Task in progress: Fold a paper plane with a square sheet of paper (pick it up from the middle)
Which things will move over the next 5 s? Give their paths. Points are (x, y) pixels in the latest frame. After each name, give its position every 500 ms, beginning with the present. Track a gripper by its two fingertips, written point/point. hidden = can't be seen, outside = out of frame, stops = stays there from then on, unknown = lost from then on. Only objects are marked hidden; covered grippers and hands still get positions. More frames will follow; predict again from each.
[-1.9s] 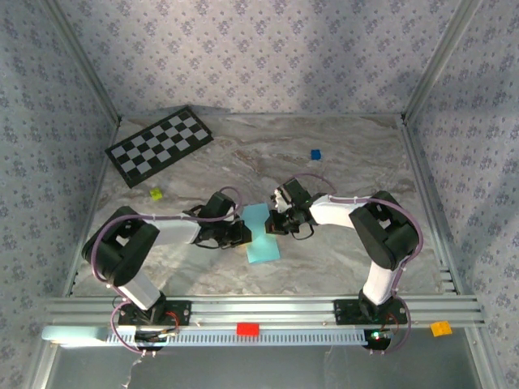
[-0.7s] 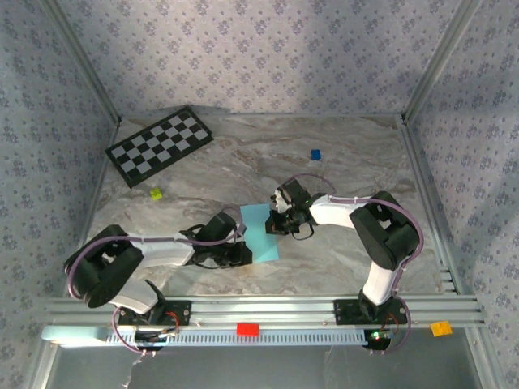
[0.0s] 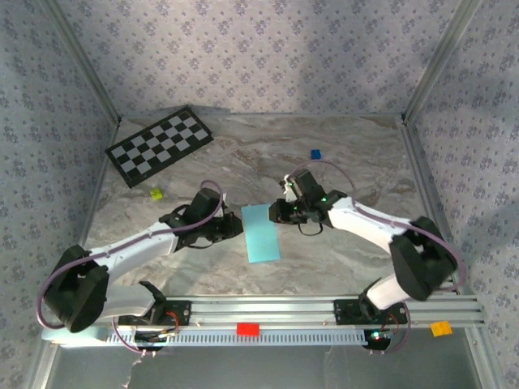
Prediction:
robot's left gripper: (240, 229)/(242, 229) (243, 223)/(245, 222) (244, 222)/(246, 221) (245, 214)/(247, 213) (251, 215)/(252, 215) stops
robot's right gripper: (270, 216)/(275, 217) (292, 220)/(300, 223) (295, 220)/(303, 223) (300, 206)/(306, 208) (287, 224)/(294, 227) (277, 238)/(286, 242) (276, 244)/(285, 249) (270, 242)/(278, 246) (268, 233)/(276, 238) (265, 229)/(271, 234) (267, 229)/(272, 232)

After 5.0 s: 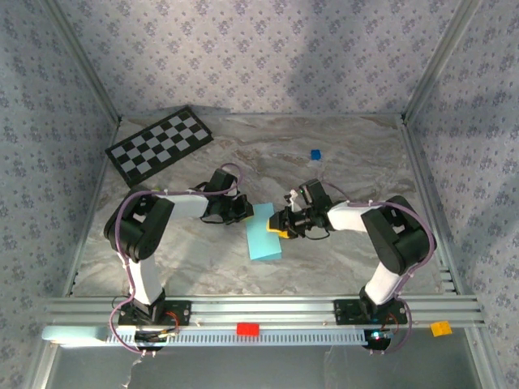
light blue folded paper: (263, 232) (263, 232) (267, 224) (267, 222) (267, 222) (267, 222) (267, 222) (267, 222) (268, 222) (271, 221) (273, 221)
robot's left gripper: (252, 216)/(253, 215) (251, 215)/(255, 213) (247, 201)/(252, 199) (238, 209)/(242, 208) (242, 217)/(248, 217) (248, 229)/(261, 234) (267, 237)/(283, 253) (266, 237)/(275, 247) (270, 242)/(270, 242) (274, 233)/(274, 233) (276, 233)/(276, 233)
robot's right gripper: (267, 229)/(272, 232) (270, 232)/(272, 233) (275, 228)/(276, 228) (273, 222)/(276, 225) (272, 219)/(274, 221) (274, 218)/(275, 219) (275, 219)/(275, 220) (275, 219)/(276, 219) (275, 218)/(277, 219) (293, 208)/(302, 214) (290, 231)/(291, 232)

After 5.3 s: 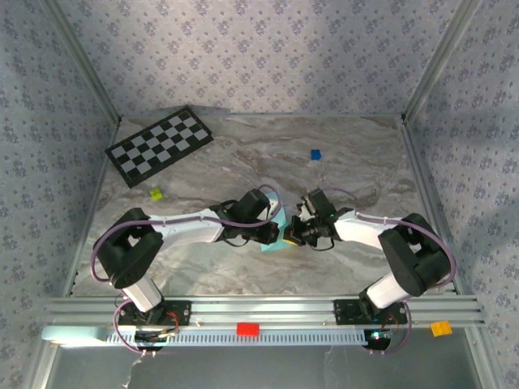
robot's left gripper: (277, 236)/(277, 236) (271, 234)/(271, 234) (267, 231)/(267, 231) (263, 230)/(263, 230) stops
robot's right gripper: (284, 239)/(284, 239) (285, 239)/(285, 239) (285, 239)/(285, 239) (285, 239)/(285, 239) (285, 239)/(285, 239) (285, 238)/(285, 238) (285, 238)/(285, 239) (285, 238)/(285, 238) (285, 238)/(285, 238) (282, 225)/(283, 225) (270, 223)/(270, 223)

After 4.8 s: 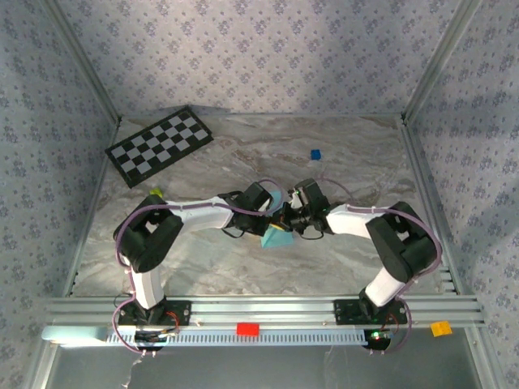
robot's left gripper: (262, 228)/(262, 228) (263, 228)/(263, 228) (265, 227)/(265, 227) (265, 227)/(265, 227) (265, 227)/(265, 227) (266, 227)/(266, 227) (266, 227)/(266, 227) (267, 227)/(267, 227) (267, 227)/(267, 227) (258, 220)/(268, 222) (281, 227)/(281, 227)
robot's right gripper: (271, 223)/(271, 223) (272, 224)/(272, 224) (274, 225)/(275, 225) (276, 220)/(276, 220) (277, 215)/(277, 215) (284, 219)/(284, 219) (287, 213)/(287, 214) (288, 211)/(289, 211) (282, 222)/(282, 222) stops

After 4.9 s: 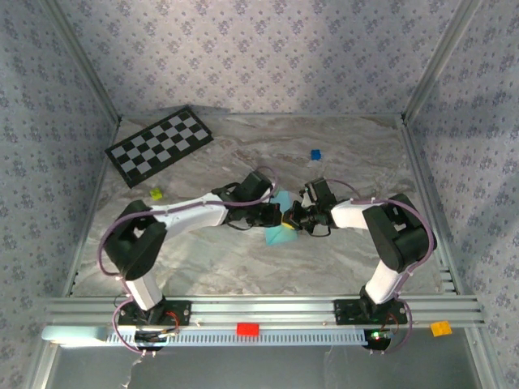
robot's left gripper: (280, 222)/(280, 222) (281, 232)/(281, 232) (279, 238)/(279, 238) (278, 240)/(278, 240) (276, 243)/(277, 243) (275, 244)/(275, 244) (277, 235)/(277, 235) (276, 240)/(276, 240) stops
robot's right gripper: (283, 222)/(283, 222) (283, 222)/(283, 222) (283, 222)/(283, 222) (283, 222)/(283, 222) (284, 223)/(284, 223) (284, 222)/(284, 223) (284, 222)/(284, 222) (285, 221)/(285, 221) (279, 230)/(279, 230) (286, 222)/(286, 222) (290, 208)/(291, 209)

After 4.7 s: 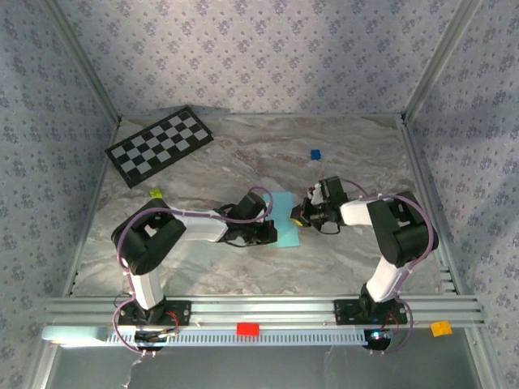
robot's left gripper: (275, 240)/(275, 240) (275, 240)/(275, 240) (276, 238)/(276, 238) (284, 233)/(284, 232) (280, 237)/(281, 236) (277, 242)/(278, 242) (275, 245)/(275, 245) (274, 247)/(274, 247) (273, 248)/(273, 248) (272, 235)/(274, 235) (270, 222)/(273, 221)
robot's right gripper: (290, 217)/(290, 218) (287, 211)/(287, 212) (289, 219)/(289, 219) (289, 219)/(289, 219) (289, 219)/(289, 219) (289, 219)/(290, 219) (290, 219)/(290, 219) (291, 219)/(291, 219) (291, 218)/(291, 219) (297, 200)/(306, 205) (314, 228)/(325, 235)

